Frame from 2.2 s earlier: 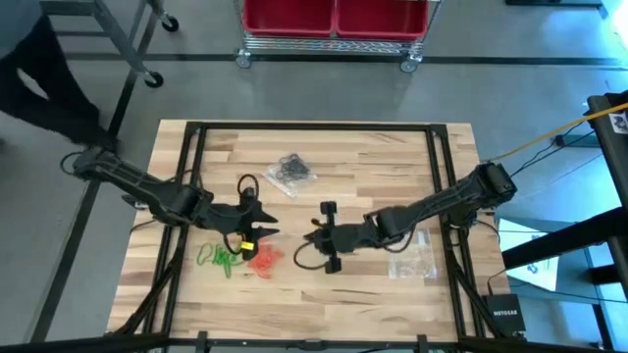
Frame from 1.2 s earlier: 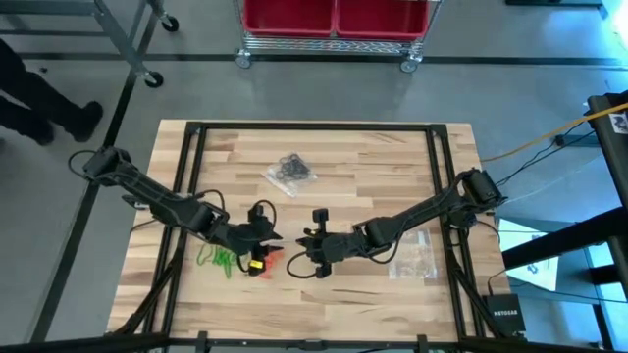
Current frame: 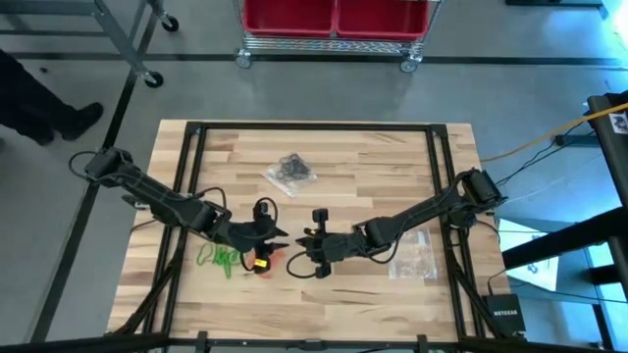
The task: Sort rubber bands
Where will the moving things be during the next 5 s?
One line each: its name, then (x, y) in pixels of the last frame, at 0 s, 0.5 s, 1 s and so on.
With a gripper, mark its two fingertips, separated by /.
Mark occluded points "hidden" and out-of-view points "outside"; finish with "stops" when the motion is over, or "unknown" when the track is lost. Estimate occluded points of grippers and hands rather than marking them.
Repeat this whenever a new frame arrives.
clear plastic zip bag: (291, 247) (291, 247) (291, 247) (287, 250) (282, 254) (282, 259) (289, 267) (296, 247) (303, 242) (309, 242) (314, 243)
robot's left gripper: (288, 236)/(289, 245) (288, 235)/(289, 244) (289, 236)/(290, 245) (283, 226)/(283, 234) (276, 231)/(276, 240) (268, 227)/(268, 236) (275, 226)/(275, 239) (279, 225)/(278, 239) (293, 235)/(292, 248) (303, 242)/(301, 253) (305, 241)/(303, 252)
robot's right gripper: (297, 241)/(297, 241) (296, 241)/(296, 241) (296, 241)/(296, 241) (296, 241)/(296, 241) (296, 245)/(296, 245) (303, 239)/(303, 239) (305, 251)/(305, 251) (310, 230)/(310, 230) (307, 211)/(310, 206) (318, 220)/(323, 210) (329, 218)/(335, 208)

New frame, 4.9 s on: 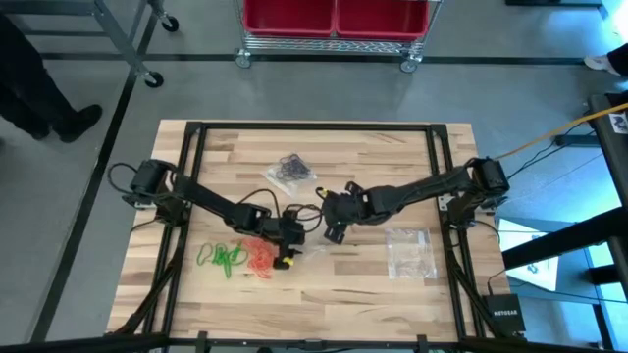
clear plastic zip bag: (314, 243) (314, 243) (313, 241) (309, 226) (299, 217) (293, 212) (293, 211) (292, 210) (291, 208) (290, 204) (287, 199)
robot's left gripper: (304, 241)/(302, 252) (304, 244)/(302, 252) (302, 249)/(302, 249) (304, 239)/(304, 239) (294, 224)/(294, 224) (294, 220)/(294, 220) (294, 221)/(294, 221) (295, 221)/(295, 221) (280, 196)/(280, 196) (280, 195)/(280, 195) (276, 189)/(276, 189)
robot's right gripper: (329, 218)/(334, 208) (329, 218)/(334, 207) (329, 216)/(334, 206) (336, 229)/(340, 216) (314, 240)/(317, 225) (306, 220)/(313, 207) (299, 219)/(306, 205) (302, 210)/(302, 209) (309, 223)/(309, 223) (311, 214)/(311, 213) (305, 220)/(315, 205)

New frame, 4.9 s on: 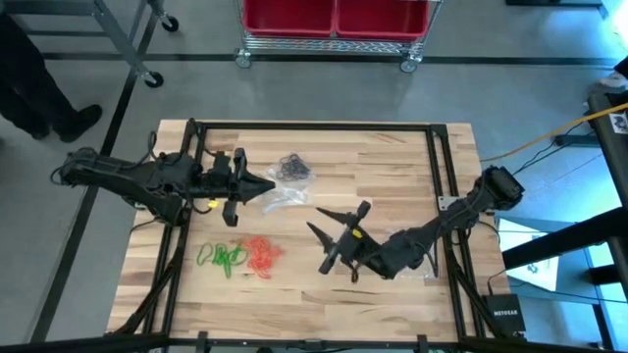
clear plastic zip bag: (286, 197) (292, 209) (292, 209) (292, 210) (292, 216) (295, 226) (291, 230) (285, 233) (283, 239) (281, 249) (281, 251)
robot's left gripper: (275, 186)/(275, 186) (280, 200)/(280, 200) (286, 202)/(286, 202) (277, 197)/(277, 197) (265, 190)/(265, 190) (291, 235)/(289, 241) (277, 232)/(275, 238) (285, 218)/(282, 233) (280, 203)/(279, 220) (281, 208)/(278, 225) (282, 212)/(280, 229)
robot's right gripper: (309, 222)/(317, 209) (294, 217)/(301, 203) (294, 213)/(301, 202) (301, 212)/(301, 212) (299, 221)/(299, 221) (296, 210)/(296, 210) (295, 213)/(295, 213) (292, 216)/(292, 216) (291, 220)/(291, 220) (289, 231)/(289, 231) (288, 226)/(288, 226)

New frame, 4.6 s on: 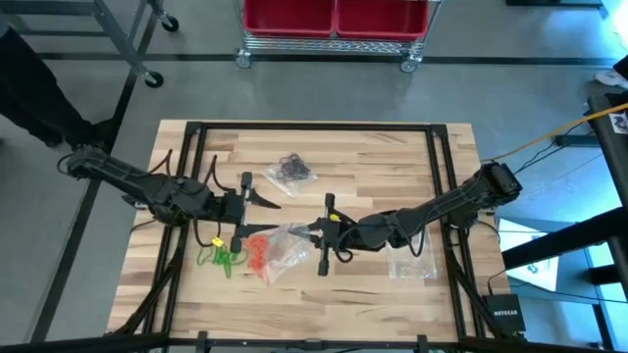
clear plastic zip bag: (281, 251) (281, 250) (281, 250) (281, 250) (280, 247) (280, 248) (283, 243) (289, 234) (294, 224) (290, 220) (281, 240)
robot's left gripper: (281, 210)/(278, 226) (282, 210)/(280, 227) (279, 205)/(277, 222) (279, 206)/(278, 223) (279, 206)/(278, 223) (280, 207)/(278, 224) (280, 202)/(279, 219) (279, 221)/(277, 238) (292, 232)/(290, 248) (271, 205)/(271, 222) (281, 211)/(280, 227)
robot's right gripper: (289, 230)/(289, 230) (288, 226)/(288, 226) (288, 229)/(288, 229) (288, 229)/(288, 229) (287, 225)/(287, 225) (287, 225)/(287, 225) (287, 229)/(287, 229) (291, 212)/(291, 212) (292, 209)/(292, 209) (296, 201)/(296, 201) (287, 222)/(287, 222)

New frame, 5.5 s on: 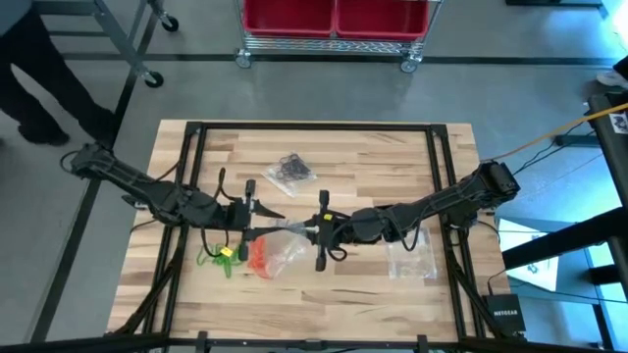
clear plastic zip bag: (281, 247) (294, 233) (287, 224) (294, 214) (296, 225) stops
robot's left gripper: (285, 218)/(285, 227) (278, 217)/(278, 217) (271, 205)/(271, 205) (273, 211)/(273, 211) (278, 224)/(278, 224) (277, 226)/(277, 226) (278, 226)/(278, 226) (278, 227)/(278, 227) (278, 227)/(278, 227) (279, 227)/(279, 227) (274, 224)/(274, 224)
robot's right gripper: (286, 228)/(286, 228) (295, 214)/(296, 210) (303, 217)/(307, 207) (290, 236)/(292, 225) (298, 234)/(299, 224) (288, 235)/(289, 226) (289, 238)/(289, 229) (289, 235)/(290, 226) (291, 237)/(291, 231) (291, 236)/(291, 236) (287, 229)/(287, 229)

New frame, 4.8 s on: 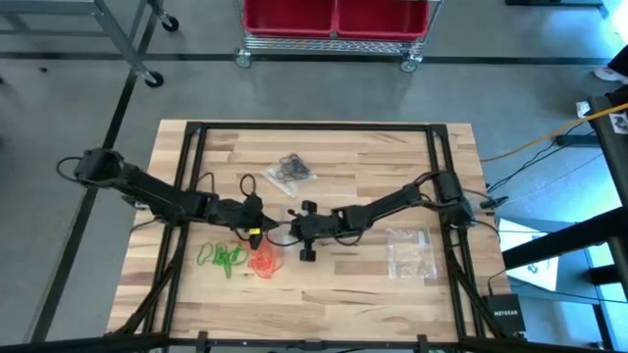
clear plastic zip bag: (295, 228) (293, 226) (290, 224) (289, 214) (289, 211) (289, 212) (289, 213) (288, 211) (286, 213) (283, 219) (281, 226)
robot's left gripper: (279, 227)/(279, 227) (265, 221)/(265, 221) (260, 217)/(261, 224) (273, 217)/(272, 225) (274, 212)/(273, 221) (274, 214)/(273, 222) (274, 214)/(273, 226) (274, 216)/(273, 222) (271, 223)/(271, 223) (267, 224)/(267, 224) (263, 235)/(263, 235)
robot's right gripper: (290, 233)/(290, 233) (286, 225)/(286, 225) (288, 225)/(288, 225) (277, 221)/(277, 221) (274, 219)/(274, 219) (273, 219)/(273, 219) (273, 220)/(273, 220) (272, 218)/(272, 218) (276, 220)/(276, 220) (281, 219)/(281, 219) (278, 234)/(277, 225)

